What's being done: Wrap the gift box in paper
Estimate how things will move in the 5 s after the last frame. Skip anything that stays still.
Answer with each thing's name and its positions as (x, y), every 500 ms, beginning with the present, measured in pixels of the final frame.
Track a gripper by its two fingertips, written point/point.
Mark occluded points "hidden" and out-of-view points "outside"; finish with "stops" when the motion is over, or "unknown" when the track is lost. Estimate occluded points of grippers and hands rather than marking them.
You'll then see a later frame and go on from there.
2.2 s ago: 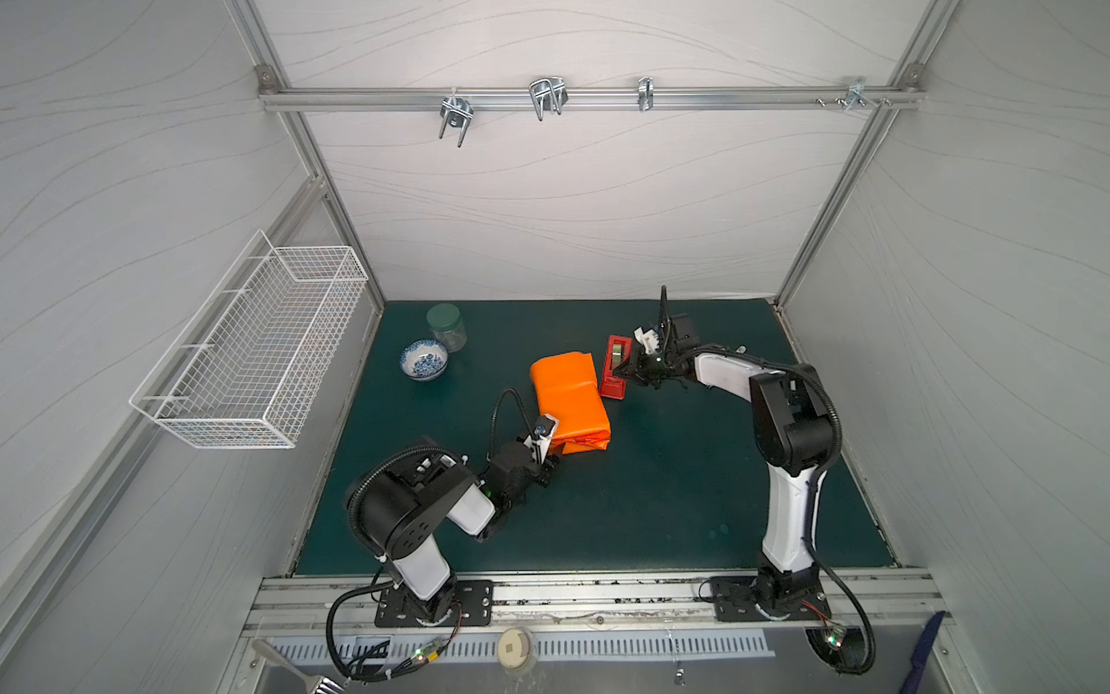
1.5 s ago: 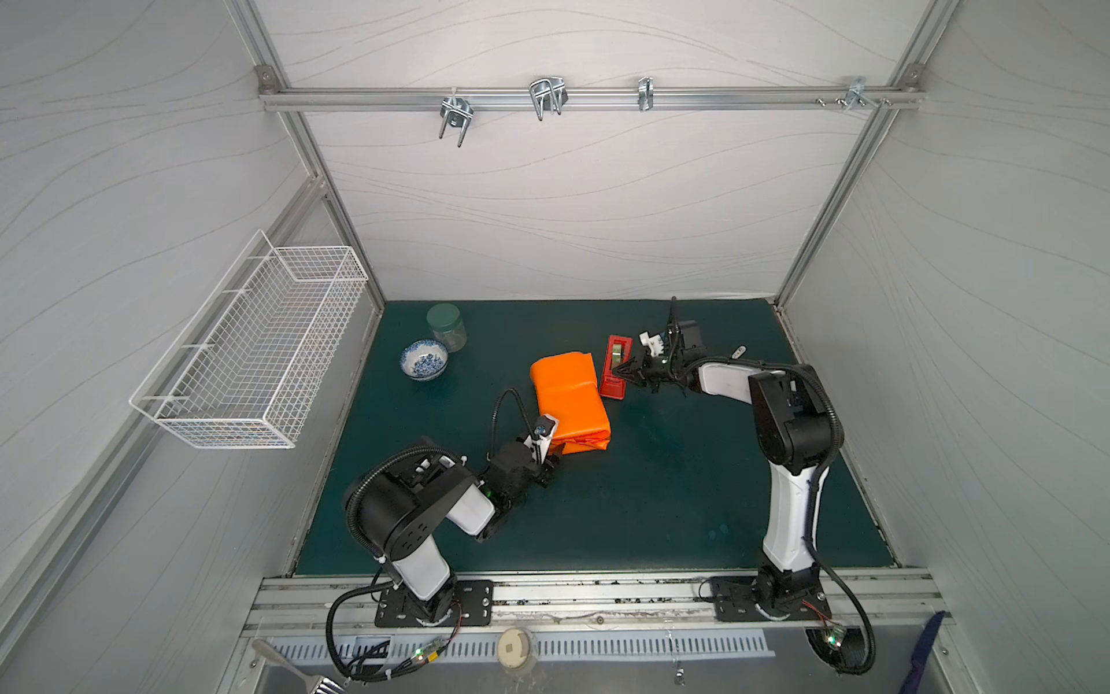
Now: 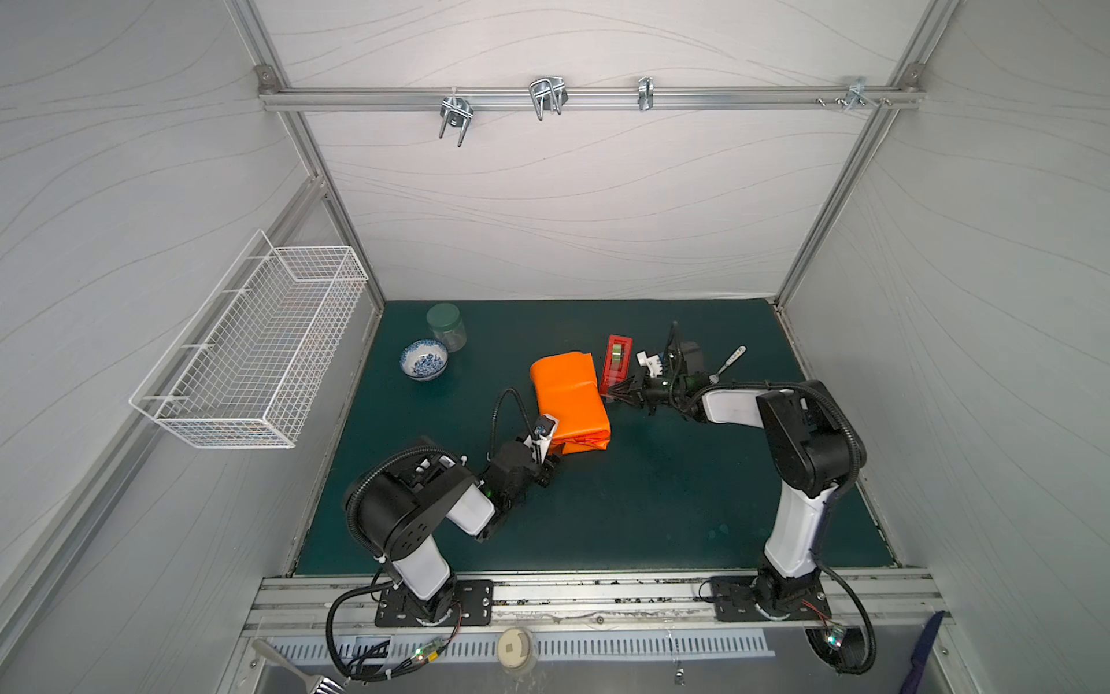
piece of clear tape: (609, 394) (609, 397) (608, 404) (604, 427) (599, 449) (593, 462) (585, 457) (578, 453) stops
right gripper: (609, 390)/(609, 396) (610, 393)/(610, 398) (610, 400)/(610, 405) (605, 422)/(605, 428) (600, 445)/(600, 450) (593, 457)/(593, 462) (585, 454)/(585, 459) (576, 451)/(578, 456) stops

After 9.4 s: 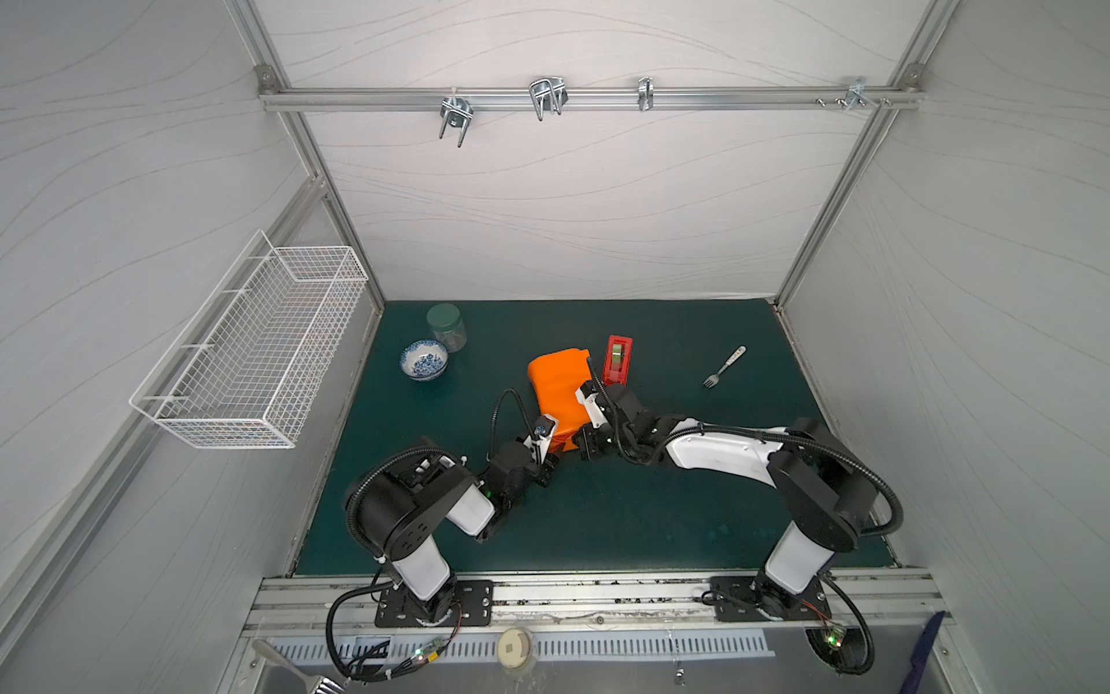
gift box in orange paper: (567, 399) (567, 397) (567, 397) (568, 396) (567, 397) (569, 397) (570, 393) (571, 392) (571, 392) (567, 397) (574, 449)
piece of clear tape: (574, 439) (576, 437) (576, 437) (580, 434) (577, 435) (574, 435) (577, 431) (579, 430) (579, 430) (569, 435) (571, 493)
left gripper: (553, 442)/(560, 451) (553, 442)/(560, 451) (553, 442)/(562, 449) (553, 437)/(566, 443) (544, 418)/(555, 418) (548, 400)/(553, 411) (553, 396)/(556, 410) (550, 387)/(555, 407) (548, 376)/(557, 394) (550, 390)/(562, 404) (553, 453)/(560, 460)
right gripper: (572, 435)/(576, 442) (581, 432)/(585, 439) (593, 435)/(597, 442) (615, 426)/(619, 433) (591, 434)/(594, 440) (577, 432)/(581, 437) (580, 426)/(583, 431) (595, 410)/(598, 416) (590, 385)/(593, 390) (583, 409)/(586, 415) (602, 456)/(605, 463)

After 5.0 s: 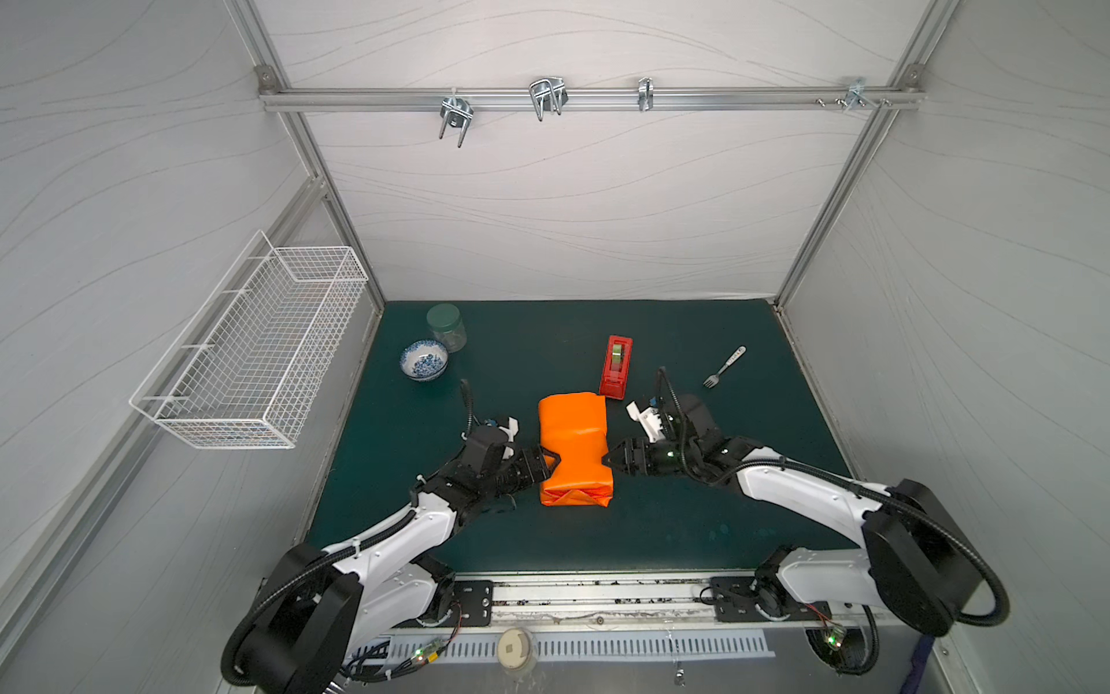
gift box in orange paper: (574, 449) (574, 449) (572, 439) (571, 413) (577, 408) (583, 413) (583, 425) (579, 420) stops
left gripper: (553, 453)/(560, 460) (558, 426)/(566, 433) (558, 402)/(567, 409) (556, 384)/(564, 390) (561, 390)/(568, 395) (565, 396)/(574, 401) (571, 404)/(578, 409) (569, 387)/(576, 394) (560, 421)/(568, 426) (559, 407)/(566, 414) (557, 401)/(564, 408)
right gripper: (602, 456)/(605, 463) (588, 430)/(592, 436) (582, 411)/(585, 416) (582, 393)/(586, 398) (588, 400)/(591, 405) (595, 403)/(598, 409) (595, 422)/(598, 427) (590, 416)/(593, 422) (588, 414)/(592, 419) (589, 410)/(593, 415) (594, 403)/(597, 409)

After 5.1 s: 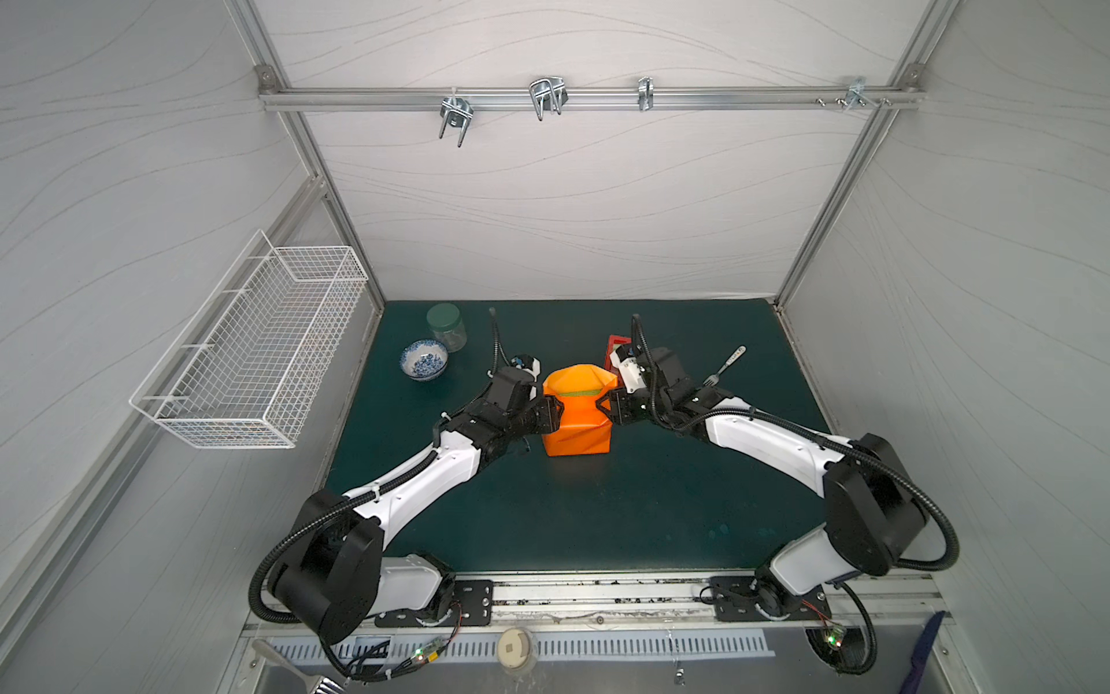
left gripper: (557, 401)/(564, 408) (550, 397)/(553, 408) (551, 392)/(556, 403) (552, 388)/(557, 402) (554, 384)/(557, 400) (556, 381)/(558, 398) (558, 377)/(559, 396) stops
right gripper: (595, 401)/(598, 408) (593, 399)/(598, 406) (598, 392)/(603, 400) (600, 391)/(605, 400) (600, 387)/(605, 396) (601, 383)/(606, 394) (605, 382)/(610, 393) (610, 379)/(615, 388) stops

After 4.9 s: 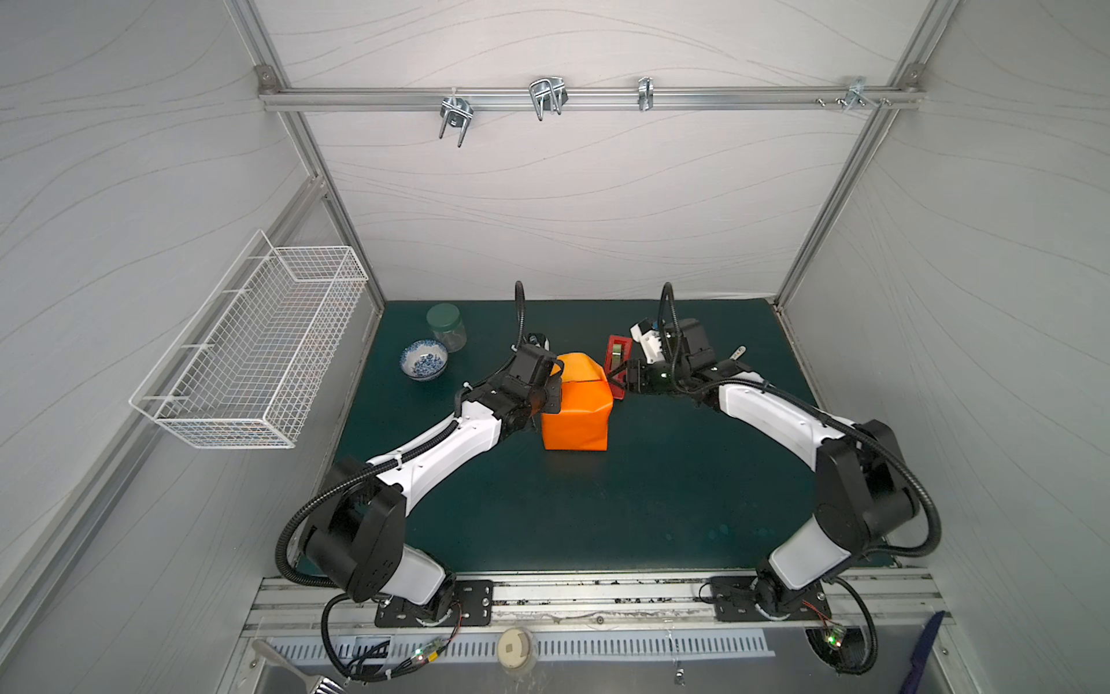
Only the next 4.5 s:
right gripper: (607, 375)/(610, 380) (603, 382)/(608, 391) (599, 390)/(605, 400) (596, 399)/(602, 406) (595, 401)/(602, 408) (596, 391)/(603, 402) stops

